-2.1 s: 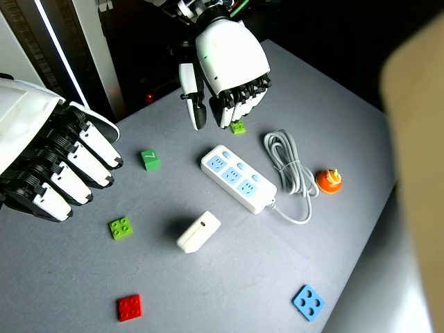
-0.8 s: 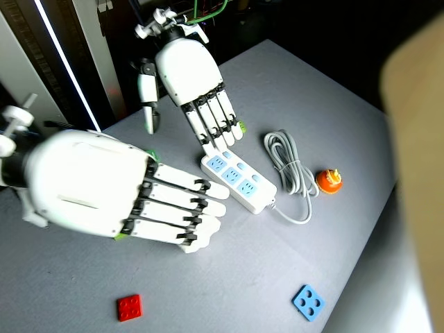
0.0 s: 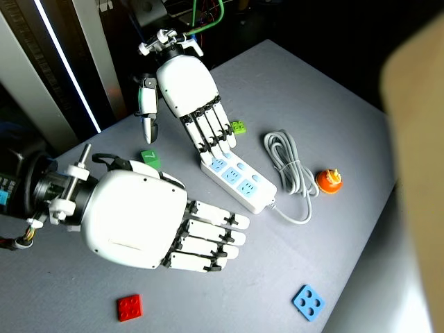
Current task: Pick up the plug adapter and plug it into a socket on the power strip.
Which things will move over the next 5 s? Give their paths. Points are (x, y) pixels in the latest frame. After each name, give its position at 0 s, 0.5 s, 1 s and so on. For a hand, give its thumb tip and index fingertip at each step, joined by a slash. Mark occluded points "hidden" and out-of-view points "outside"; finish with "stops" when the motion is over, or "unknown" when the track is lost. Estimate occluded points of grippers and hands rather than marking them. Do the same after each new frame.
left robot hand: (184, 191)/(248, 223) (188, 203)/(248, 237) (189, 206)/(245, 236) (191, 210)/(244, 238) (194, 220)/(242, 245) (194, 222)/(232, 242) (193, 223)/(220, 239) (209, 205)/(232, 217) (229, 184)/(251, 192) (250, 174)/(271, 181) (261, 172)/(281, 181)

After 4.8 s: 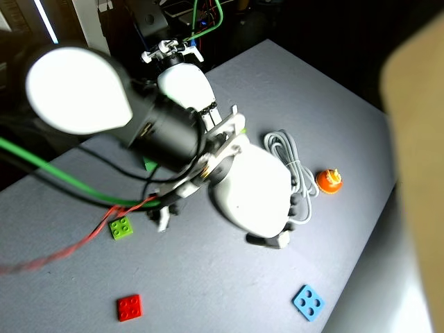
white plug adapter: hidden (258, 177) (255, 171) (252, 179) (250, 182) (248, 184) stops
left robot hand: (264, 179)/(283, 187) (257, 164)/(278, 174) (253, 161)/(272, 172) (249, 168)/(268, 179) (248, 170)/(267, 182) (245, 172)/(264, 185) (247, 171)/(265, 184) (247, 170)/(266, 183) (247, 171)/(265, 184) stops

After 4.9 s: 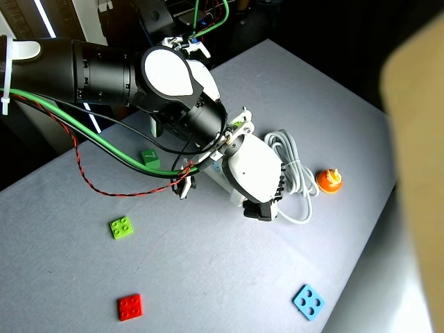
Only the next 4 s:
left robot hand: (244, 173)/(263, 187) (242, 169)/(268, 180) (240, 165)/(274, 173) (223, 159)/(266, 172) (183, 148)/(241, 180) (135, 144)/(202, 199) (118, 147)/(154, 185) (144, 157)/(159, 188) (139, 157)/(150, 190)
right robot hand: (157, 137)/(206, 164) (157, 136)/(206, 163) (157, 135)/(207, 162) (162, 134)/(213, 160) (172, 134)/(229, 156) (184, 136)/(245, 155) (205, 135)/(250, 143) (221, 126)/(255, 127) (233, 123)/(249, 118)

